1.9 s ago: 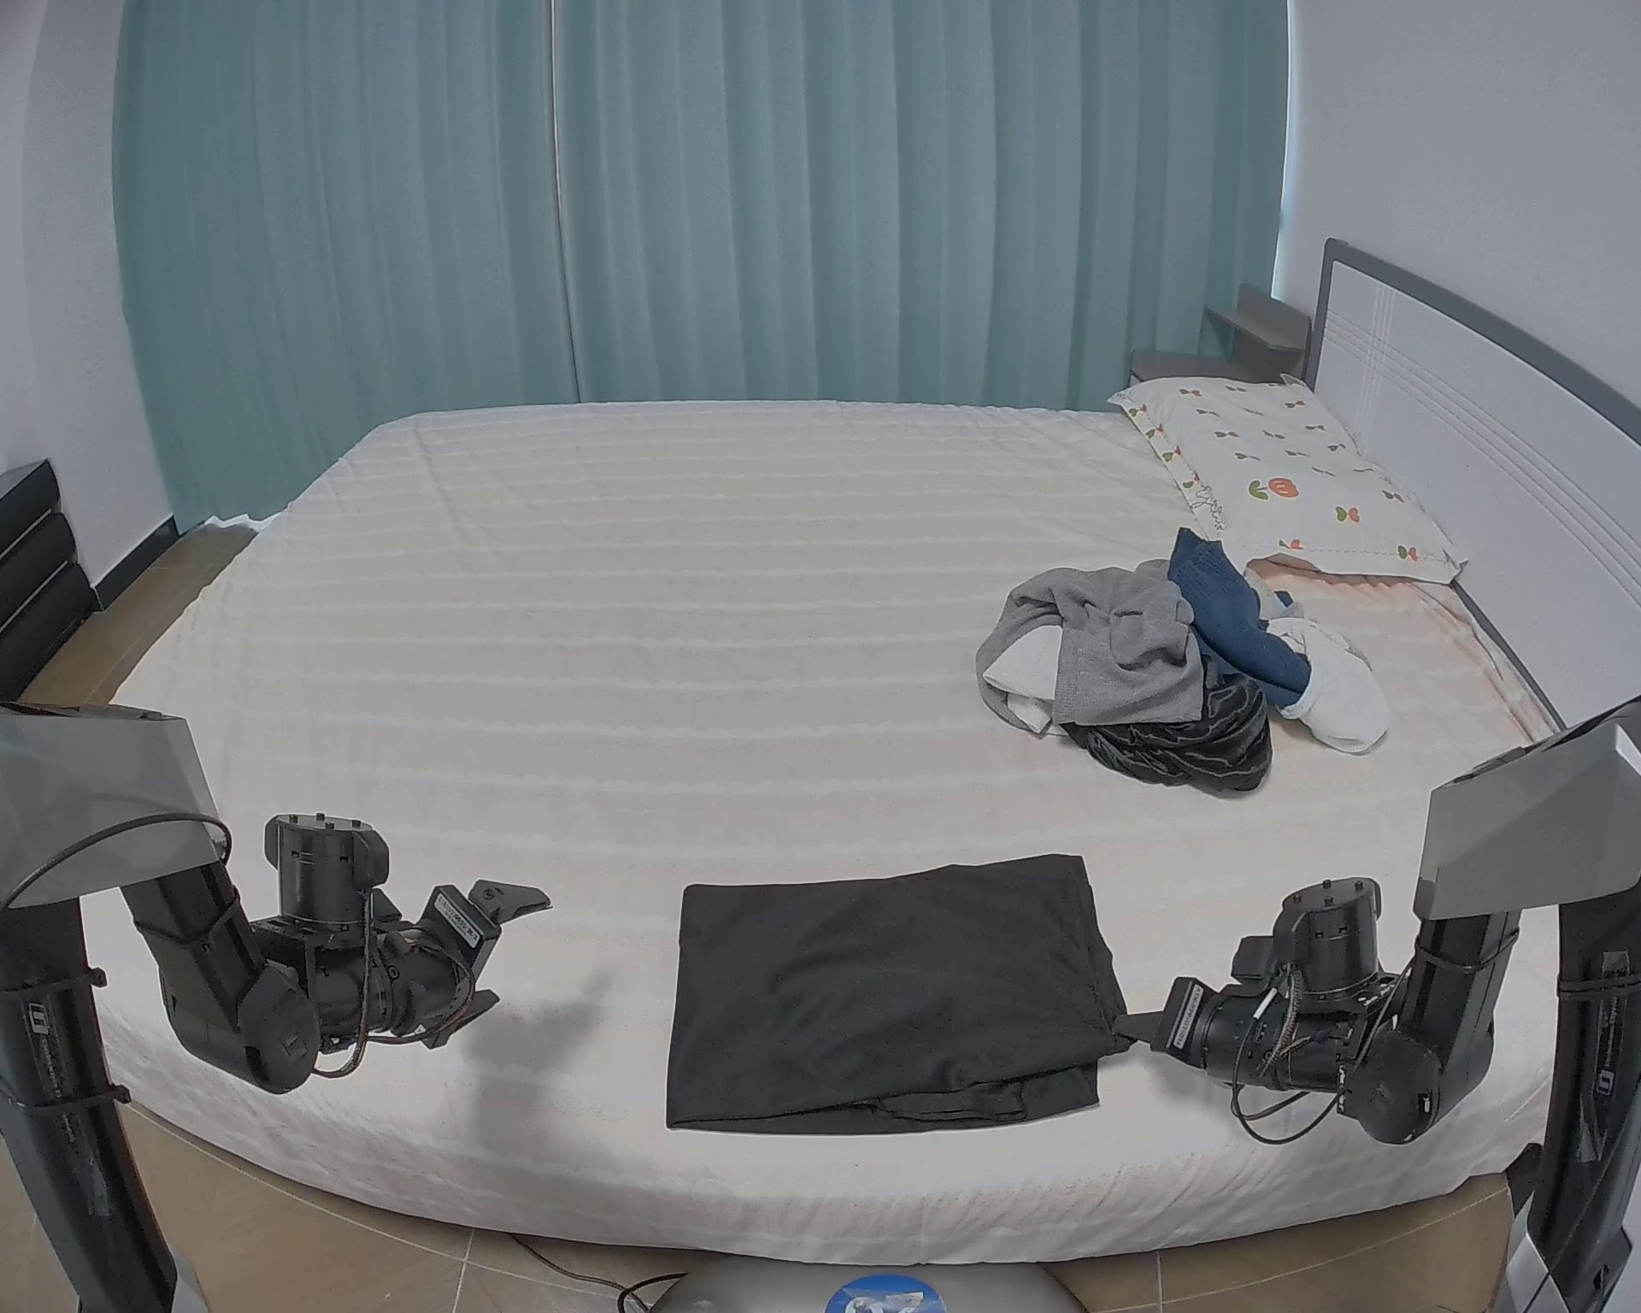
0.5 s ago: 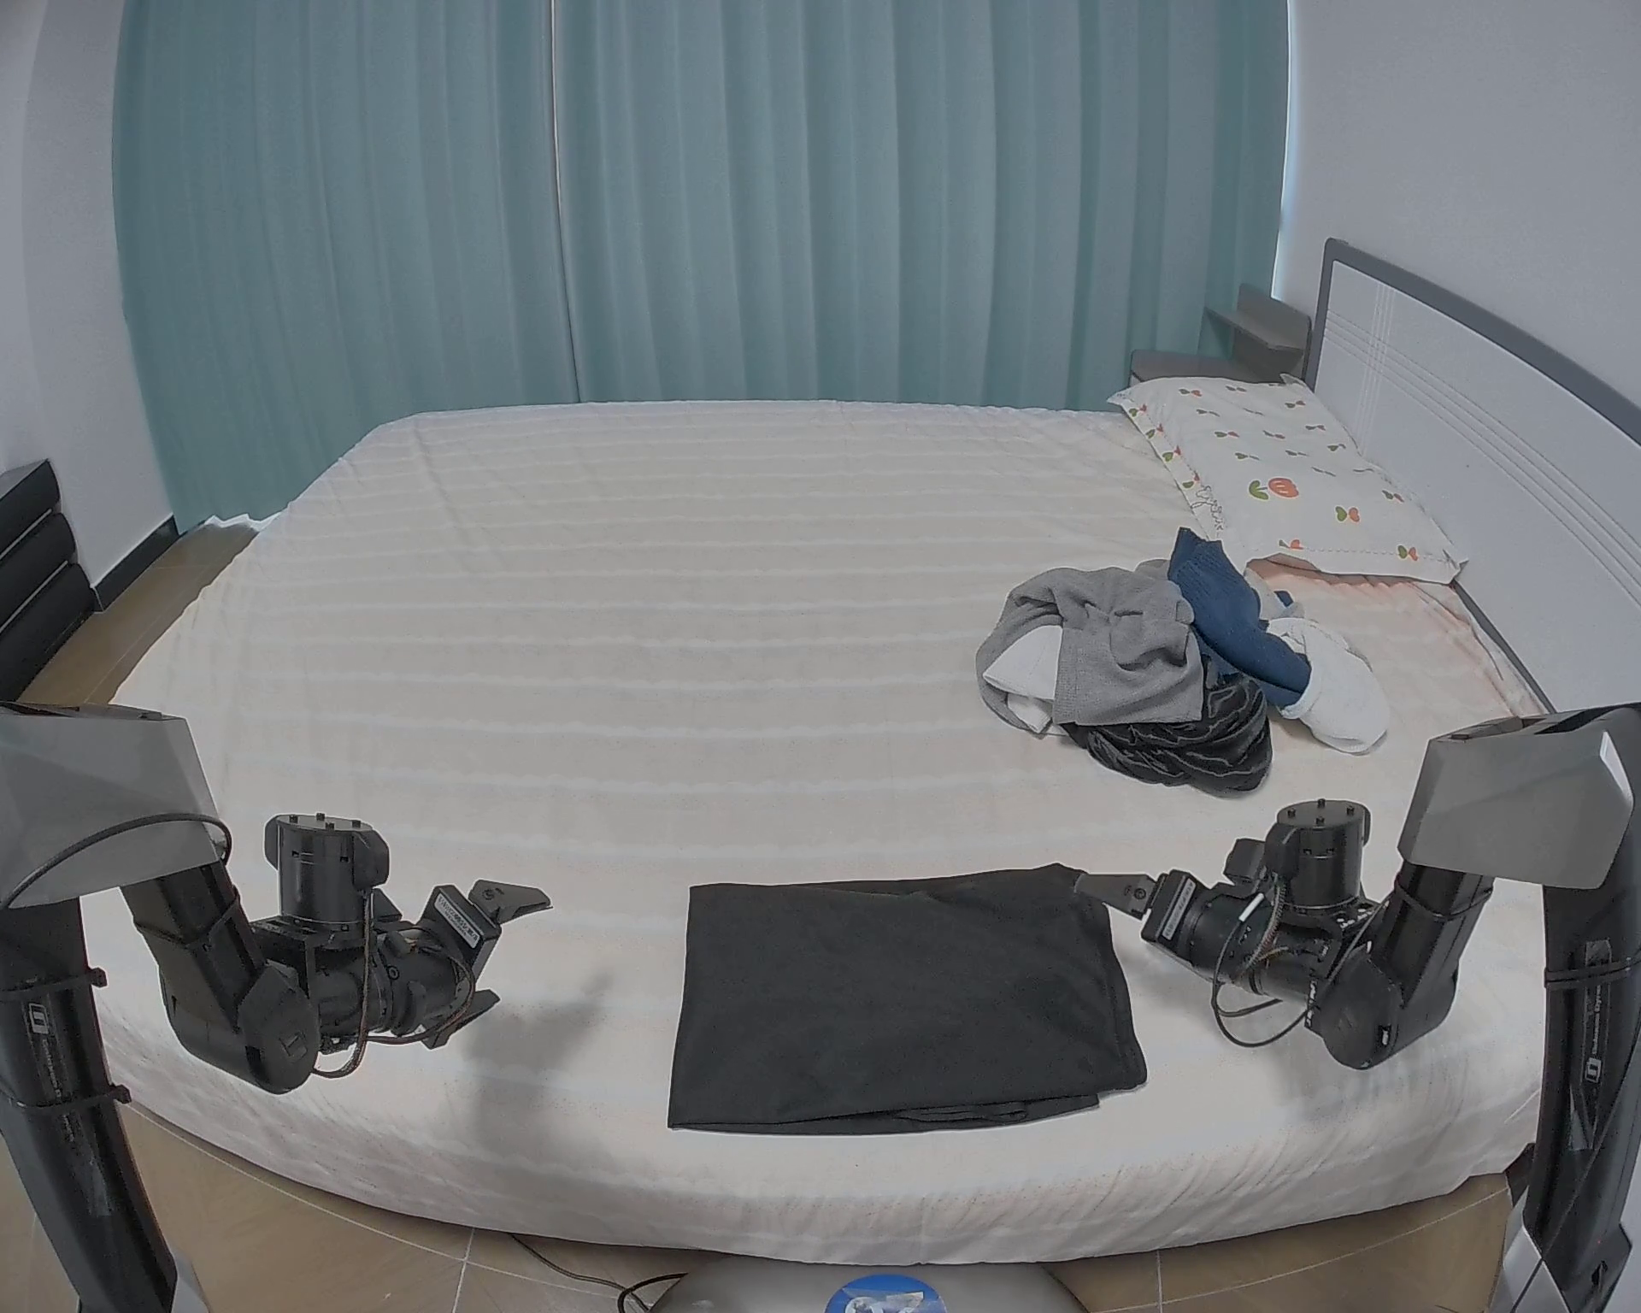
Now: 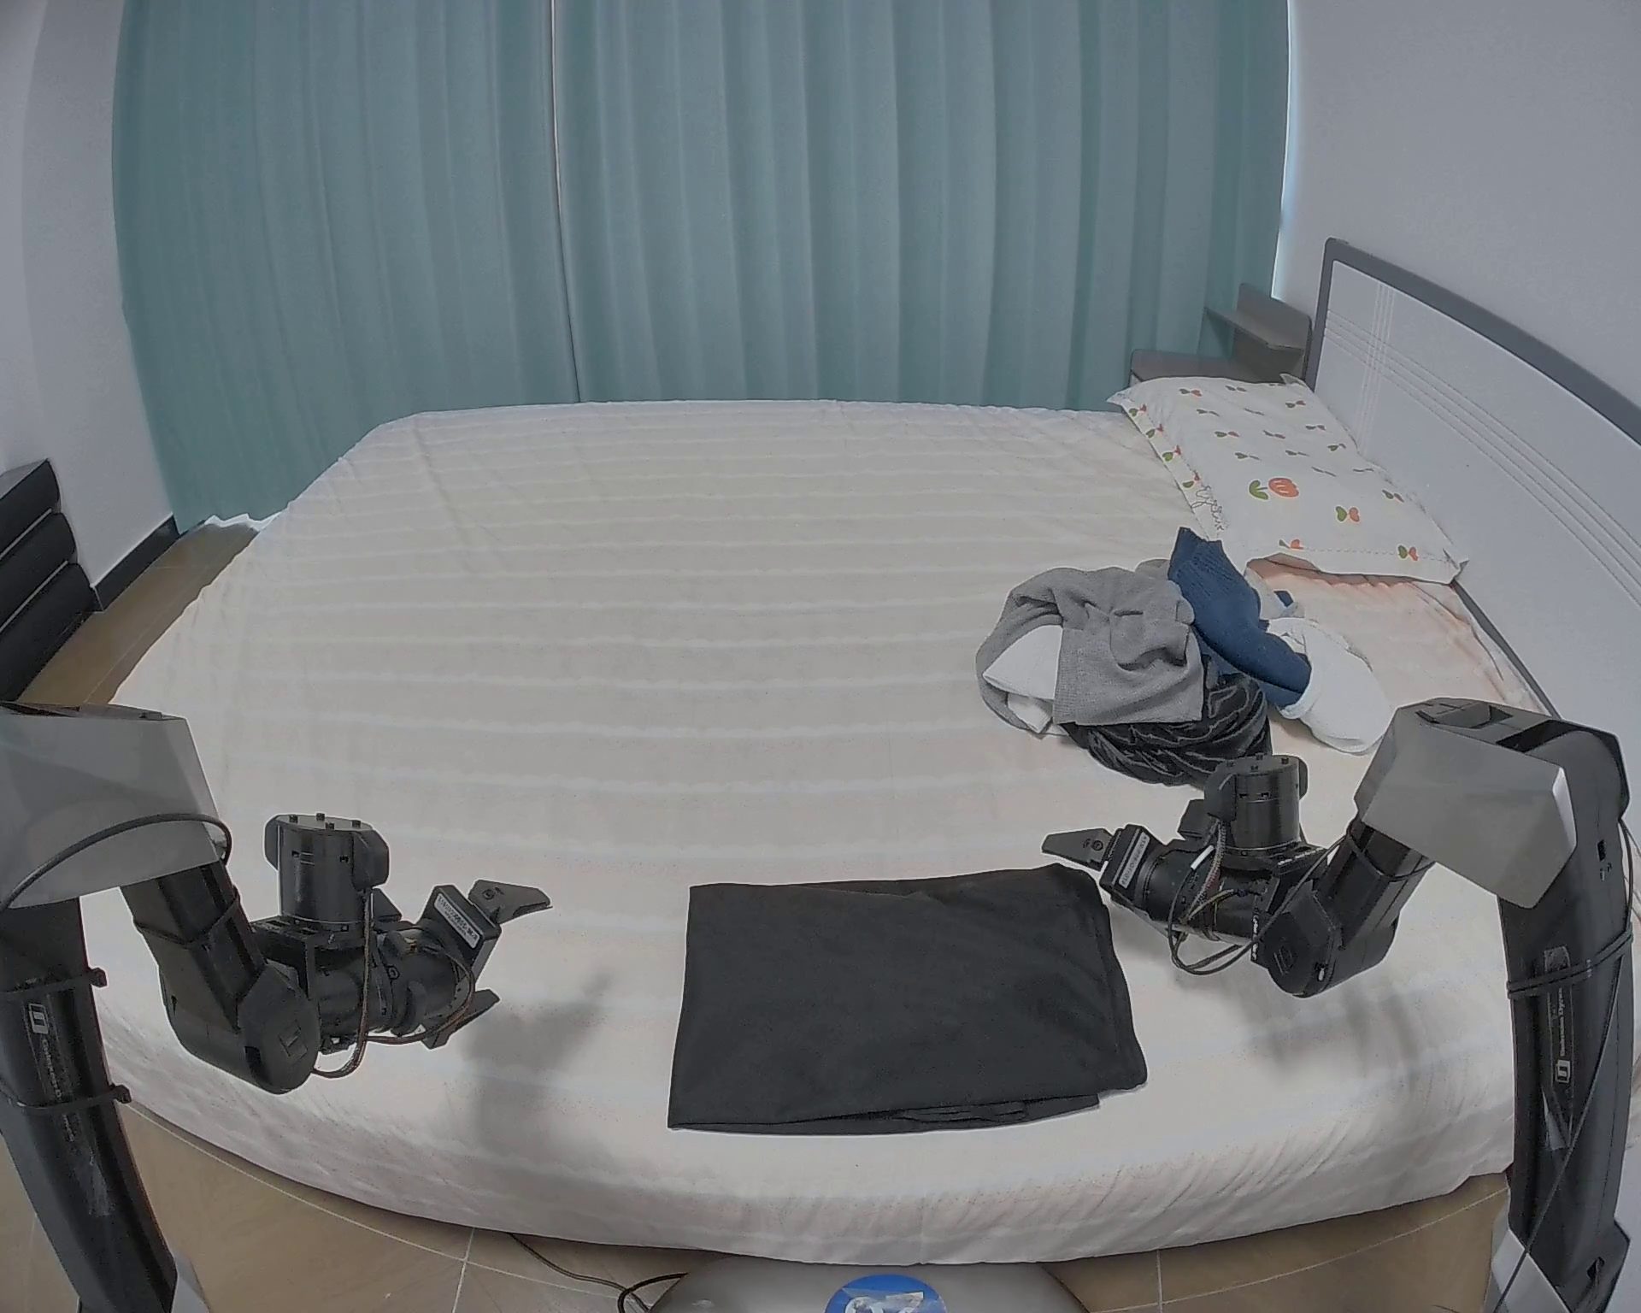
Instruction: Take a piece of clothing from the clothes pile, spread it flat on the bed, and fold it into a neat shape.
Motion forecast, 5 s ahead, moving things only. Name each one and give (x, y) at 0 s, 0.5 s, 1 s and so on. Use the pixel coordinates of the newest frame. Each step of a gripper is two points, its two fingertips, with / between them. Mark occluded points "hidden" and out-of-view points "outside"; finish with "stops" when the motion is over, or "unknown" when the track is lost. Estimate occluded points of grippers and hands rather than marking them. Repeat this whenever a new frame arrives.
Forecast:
black folded garment: (900, 1003) (900, 1003) (904, 1001) (905, 1000) (904, 993) (903, 981) (903, 968) (860, 964) (820, 966) (798, 970) (777, 974)
robot's left gripper: (496, 991)/(545, 899) (496, 991)/(545, 899) (496, 991)/(545, 899) (496, 991)/(545, 899) (496, 991)/(545, 899) (512, 996)/(566, 904) (537, 998)/(593, 906) (558, 979)/(611, 884) (546, 960)/(610, 876) (516, 970)/(605, 923) (545, 972)/(633, 925)
robot's right gripper: (1052, 832)/(1117, 883) (1079, 869)/(1083, 872) (1102, 858)/(1106, 861) (1109, 859)/(1113, 862) (1095, 854)/(1161, 908) (1158, 916)/(1219, 986) (1177, 894)/(1218, 971) (1170, 943)/(1212, 1017) stops

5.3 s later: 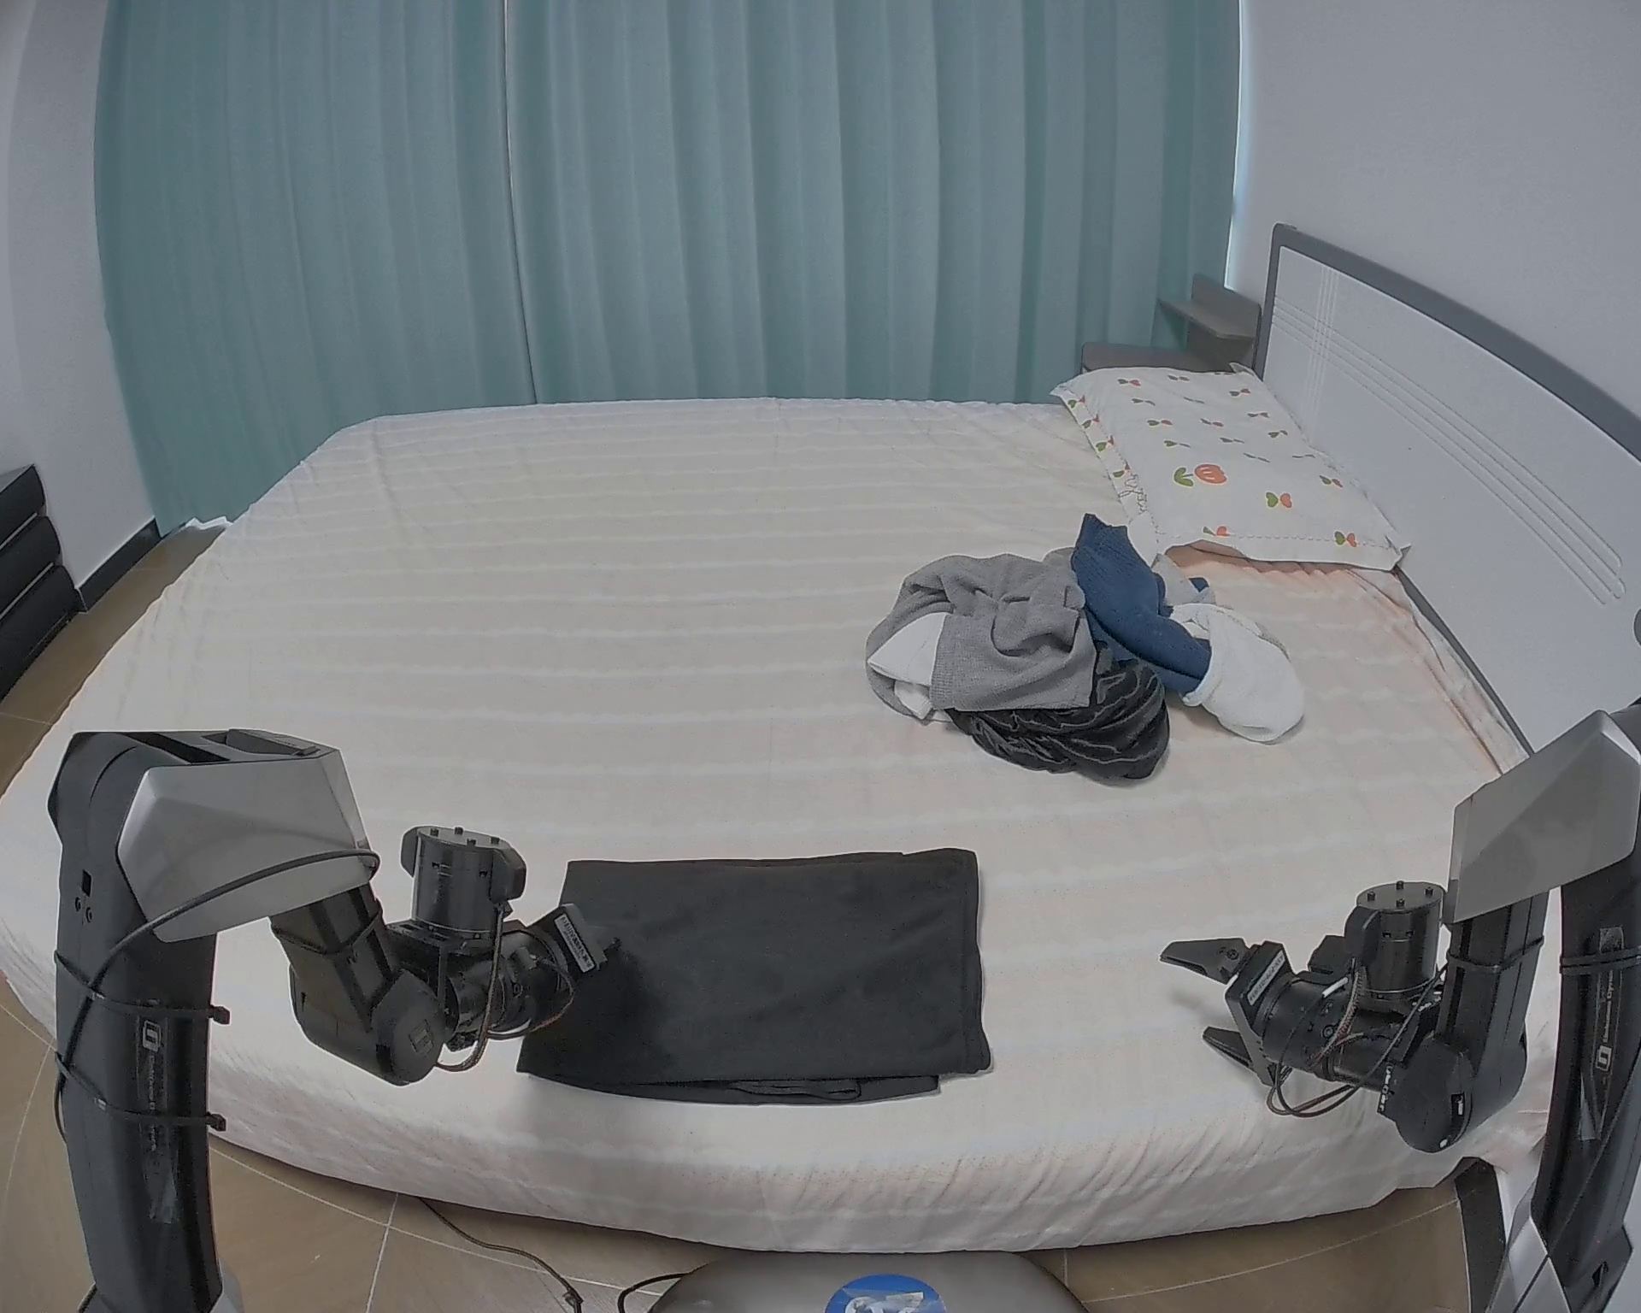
black folded garment: (764, 977) (762, 975) (761, 975) (758, 976) (752, 983) (739, 985) (731, 987) (735, 989) (734, 1000) stops
robot's left gripper: (571, 958)/(609, 935) (581, 936)/(587, 931) (580, 938)/(587, 933) (570, 940)/(576, 935) (560, 939)/(566, 933) (545, 939)/(551, 934) (538, 944)/(545, 938) (541, 949)/(547, 944) (511, 988)/(580, 932) (450, 954)/(530, 900) (387, 836)/(469, 777)
robot's right gripper: (1172, 942)/(1210, 1021) (1172, 942)/(1210, 1021) (1171, 943)/(1210, 1021) (1171, 942)/(1209, 1021) (1171, 942)/(1210, 1021) (1171, 942)/(1210, 1021) (1177, 933)/(1214, 1013) (1175, 935)/(1213, 1014) (1173, 938)/(1211, 1017) (1179, 927)/(1217, 1007) (1248, 849)/(1303, 914)

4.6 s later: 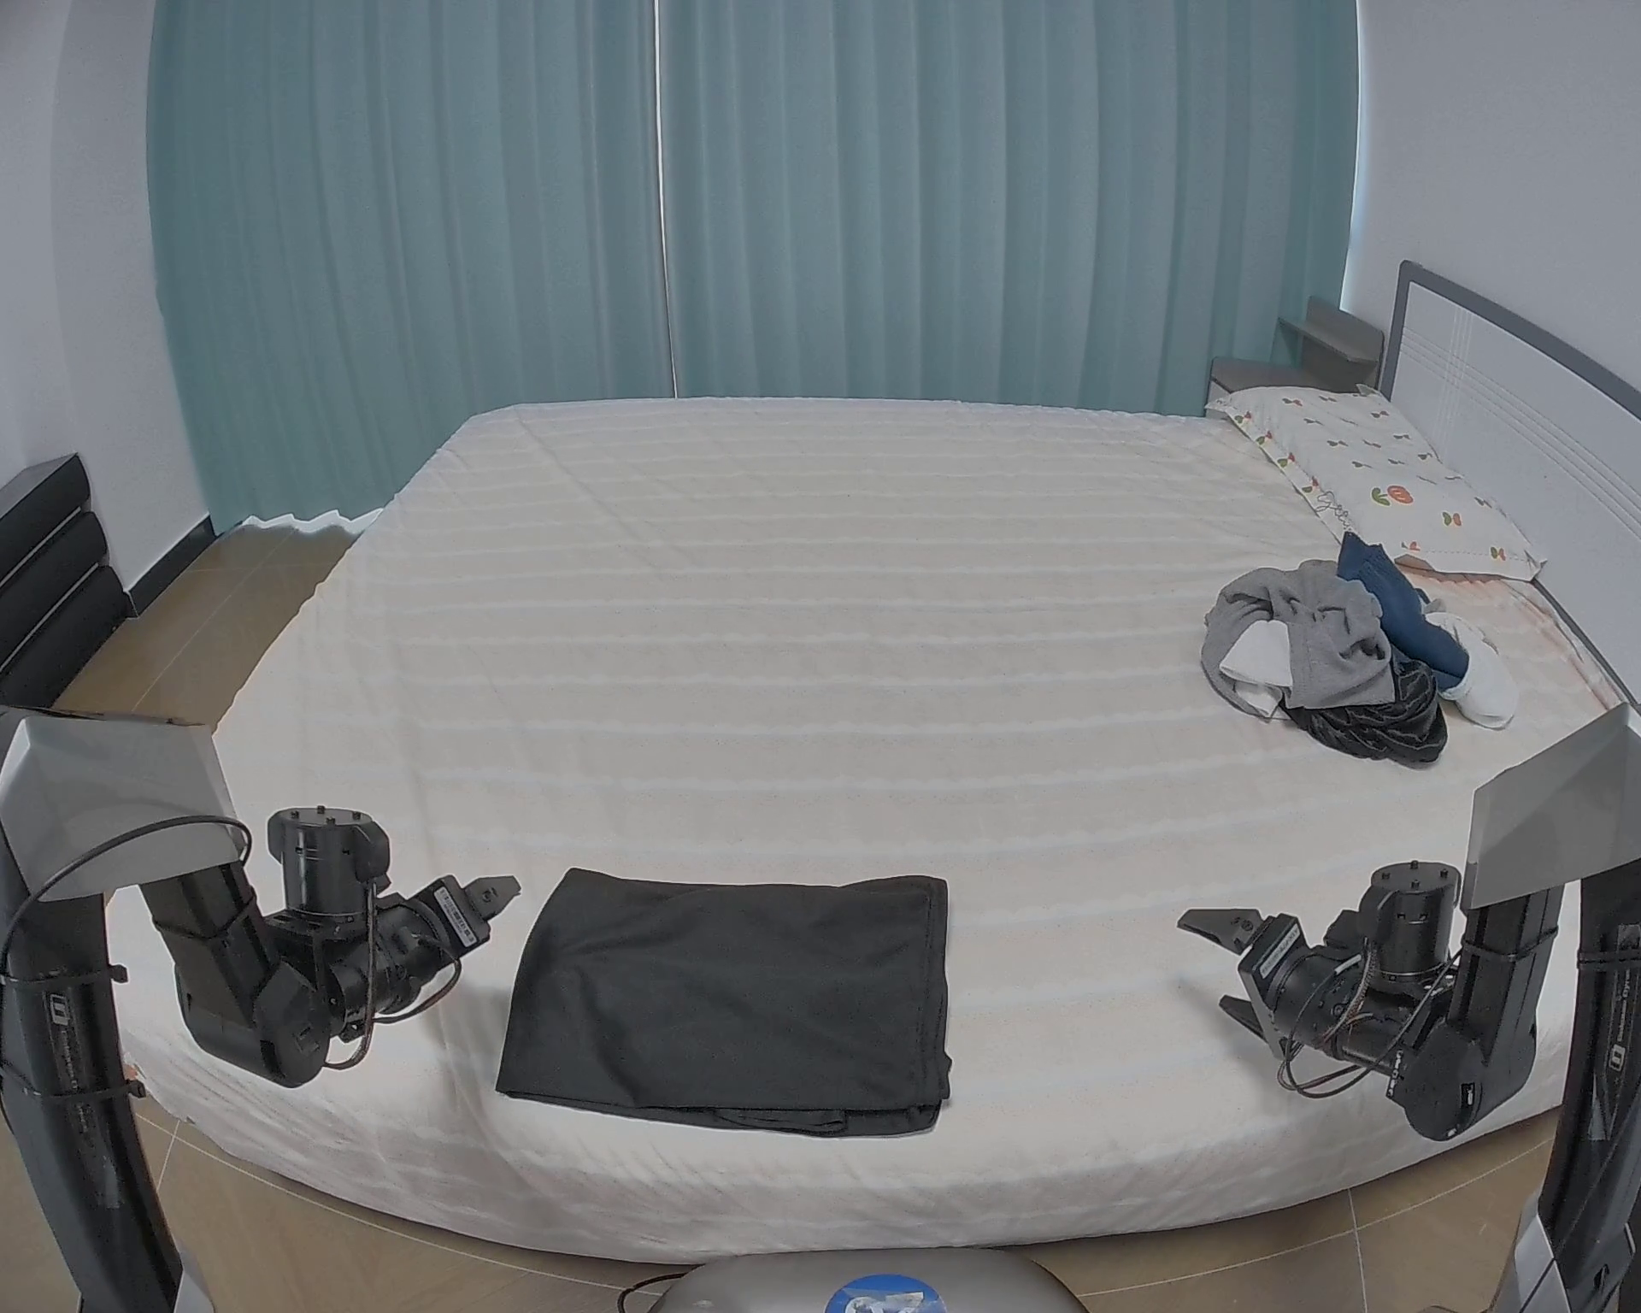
robot's left gripper: (434, 938)/(516, 885) (372, 805)/(453, 744) (261, 666)/(354, 614) (136, 756)/(230, 734) (37, 976)/(129, 1018) (40, 1039)/(146, 1100) (93, 1081)/(211, 1152) (142, 1104)/(264, 1210) (85, 1082)/(195, 1140) (81, 1081)/(196, 1139) (147, 1108)/(261, 1202)
robot's right gripper: (1188, 911)/(1226, 991) (1274, 836)/(1334, 896) (1428, 751)/(1499, 782) (1519, 917)/(1586, 910) (1590, 1053)/outside (1574, 1072)/outside (1538, 1108)/(1624, 1047) stops

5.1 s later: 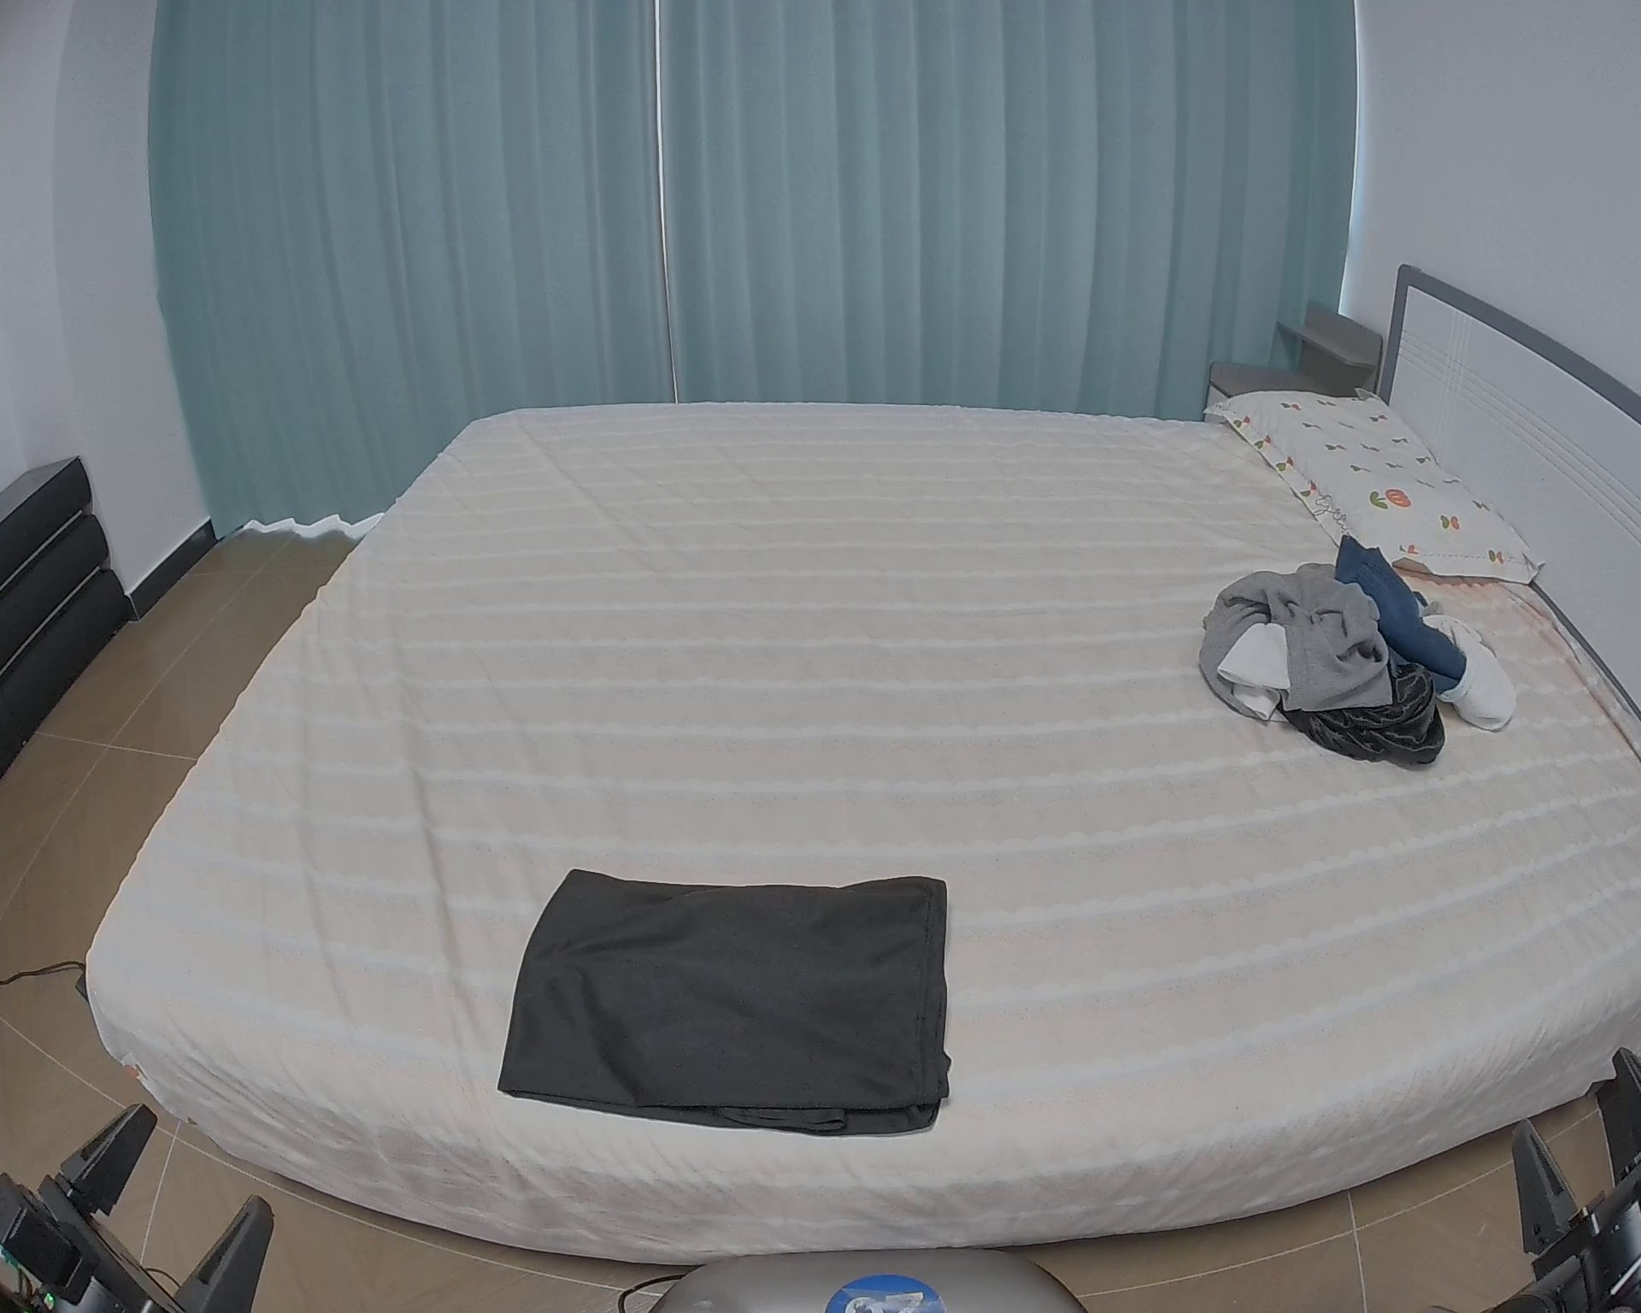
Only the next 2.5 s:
robot's left gripper: (148, 1109)/(258, 1200) (87, 1081)/(208, 1149) (68, 1083)/(183, 1131) (92, 1087)/(210, 1158) (55, 1082)/(157, 1123) (64, 1085)/(170, 1135)

